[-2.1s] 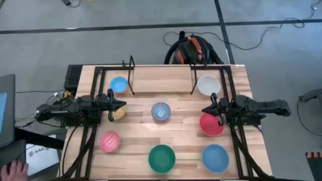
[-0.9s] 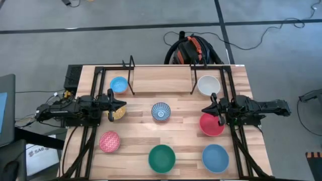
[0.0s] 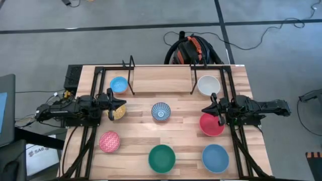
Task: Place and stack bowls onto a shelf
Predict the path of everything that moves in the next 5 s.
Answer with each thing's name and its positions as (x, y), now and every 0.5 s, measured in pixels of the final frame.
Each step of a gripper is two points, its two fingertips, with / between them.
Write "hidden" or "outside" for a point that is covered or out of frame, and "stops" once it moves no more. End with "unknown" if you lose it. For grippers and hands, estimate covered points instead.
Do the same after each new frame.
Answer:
white bowl: (209, 85) (209, 85) (209, 85) (209, 85) (209, 85) (209, 86) (209, 86) (211, 83) (208, 66) (192, 58) (178, 75)
robot's left gripper: (126, 102)/(126, 102) (126, 98)/(126, 98) (123, 95)/(123, 95) (127, 85)/(128, 87) (129, 84)/(131, 86) (129, 84)/(131, 86) (133, 86)/(135, 88) (134, 88)/(136, 90) stops
robot's right gripper: (202, 111)/(202, 111) (206, 103)/(206, 103) (204, 91)/(204, 91) (203, 79)/(204, 79) (216, 86)/(219, 86) (218, 89)/(223, 90) (217, 89)/(219, 89) (221, 85)/(221, 85) (224, 63)/(224, 63) (196, 53)/(197, 53) (183, 68)/(183, 67)

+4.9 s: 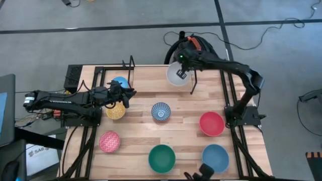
green bowl: (162, 159) (162, 159) (162, 159) (162, 159) (162, 159) (162, 159) (162, 159) (162, 159) (159, 155) (163, 151) (168, 144)
robot's left gripper: (135, 89)/(137, 91) (136, 91)/(137, 93) (135, 91)/(137, 94) (136, 92)/(137, 94) (138, 96)/(139, 99) (147, 107)/(148, 110) (157, 129)/(158, 133) (158, 142)/(159, 146) (156, 142)/(156, 143) (160, 137)/(160, 137) (165, 130)/(165, 130)
robot's right gripper: (184, 65)/(184, 65) (180, 72)/(181, 71) (181, 70)/(182, 69) (179, 65)/(181, 62) (190, 65)/(194, 62) (204, 100)/(208, 98) (210, 118)/(213, 115) (206, 123)/(209, 120) (199, 136)/(201, 133) (185, 140)/(187, 137) (177, 135)/(179, 128)

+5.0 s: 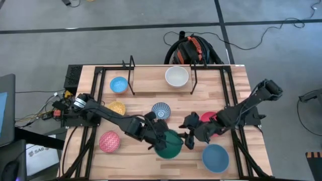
white bowl: (177, 76) (177, 76) (177, 76) (177, 76) (177, 76) (178, 77) (178, 78) (179, 79) (180, 81) stops
green bowl: (168, 144) (171, 140) (175, 136) (179, 125) (178, 85) (178, 75) (179, 75) (179, 77) (180, 80) stops
robot's left gripper: (165, 130)/(165, 130) (165, 127)/(165, 127) (168, 125)/(168, 125) (166, 119)/(169, 123) (162, 103)/(165, 108) (163, 91)/(166, 95) (162, 86)/(165, 89) (161, 83)/(165, 87) (161, 83)/(165, 86) (161, 85)/(165, 89) (153, 90)/(157, 94)
robot's right gripper: (177, 135)/(179, 128) (175, 130)/(176, 122) (177, 126)/(178, 124) (182, 116)/(182, 116) (180, 73)/(180, 73) (181, 64)/(181, 64) (178, 70)/(179, 68) (181, 65)/(183, 62) (182, 68)/(184, 66) (181, 65)/(183, 62) (183, 105)/(184, 102)

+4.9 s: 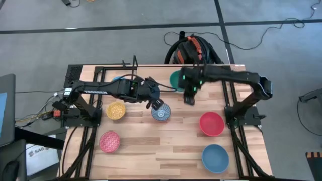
plain red bowl: (212, 124) (212, 124) (212, 124) (212, 124) (212, 124) (212, 124) (212, 124) (212, 124) (212, 124) (211, 123) (202, 118)
robot's left gripper: (154, 90)/(157, 94) (153, 90)/(156, 94) (150, 91)/(154, 95) (148, 89)/(152, 93) (150, 88)/(154, 92) (150, 88)/(153, 92) (150, 89)/(153, 93) (161, 102)/(164, 106) (174, 111)/(175, 116) (173, 112)/(174, 117) (173, 107)/(174, 112)
robot's right gripper: (183, 99)/(183, 96) (182, 100)/(183, 97) (183, 96)/(184, 93) (195, 80)/(197, 78) (204, 75)/(205, 75) (196, 76)/(198, 75) (205, 75)/(206, 75) (210, 94)/(211, 94) (216, 110)/(218, 108) (213, 116)/(216, 112) (207, 113)/(207, 113)

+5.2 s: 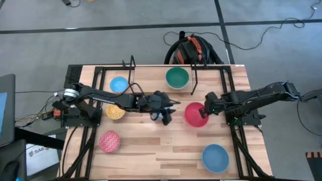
plain red bowl: (196, 115) (187, 113) (181, 112) (180, 113) (181, 111) (179, 96) (177, 81) (177, 76) stops
robot's left gripper: (174, 106)/(176, 110) (176, 101)/(178, 105) (173, 102)/(174, 105) (177, 103)/(177, 103) (175, 102)/(176, 103) (164, 79)/(167, 85) (157, 73)/(161, 79) (157, 73)/(161, 78) (158, 73)/(162, 79) (158, 74)/(162, 79) (155, 72)/(160, 77)
robot's right gripper: (204, 110)/(204, 110) (198, 105)/(198, 105) (192, 103)/(192, 102) (189, 105)/(192, 102) (189, 103)/(189, 102) (182, 74)/(183, 73) (178, 65)/(178, 64) (176, 68)/(177, 68) (176, 71)/(178, 68) (178, 61)/(180, 58) (177, 63)/(179, 62)

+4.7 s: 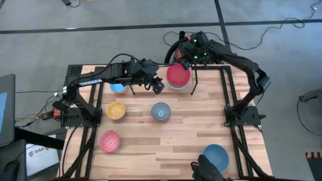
robot's left gripper: (157, 74)/(162, 78) (153, 73)/(158, 78) (153, 74)/(158, 78) (152, 79)/(156, 84) (152, 79)/(157, 84) (153, 80)/(157, 85) (156, 83)/(160, 89) (174, 103)/(176, 108) (172, 121)/(174, 127) (169, 127)/(170, 134) (167, 126)/(169, 132)
robot's right gripper: (177, 62)/(178, 59) (177, 64)/(178, 63) (175, 75)/(176, 73) (175, 94)/(176, 94) (174, 93)/(174, 92) (174, 86)/(174, 85) (177, 100)/(177, 99) (201, 125)/(202, 123) (216, 149)/(218, 144) (212, 149)/(214, 145) (212, 145)/(214, 139)

